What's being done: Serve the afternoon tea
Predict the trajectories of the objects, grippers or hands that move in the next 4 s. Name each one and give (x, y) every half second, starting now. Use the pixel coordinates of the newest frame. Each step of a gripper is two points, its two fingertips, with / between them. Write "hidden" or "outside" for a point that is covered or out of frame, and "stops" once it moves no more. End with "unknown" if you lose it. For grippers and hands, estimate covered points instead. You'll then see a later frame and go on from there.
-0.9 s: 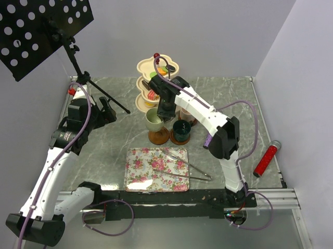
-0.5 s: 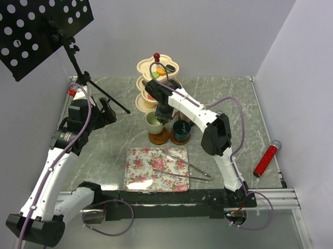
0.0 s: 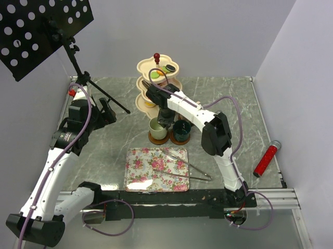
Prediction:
robot's left gripper: (96, 119)/(114, 113) (96, 120)/(114, 114) (96, 120)/(114, 114) (96, 120)/(114, 114) (96, 121)/(114, 114) (96, 121)/(114, 115) (95, 121)/(113, 114) (87, 122)/(104, 112) (73, 119)/(90, 107)
robot's right gripper: (167, 129)/(167, 129) (166, 130)/(166, 130) (166, 130)/(166, 130) (166, 130)/(166, 130) (166, 131)/(169, 131) (163, 131)/(171, 131) (165, 122)/(174, 122) (209, 112)/(218, 116) (234, 104)/(246, 108)

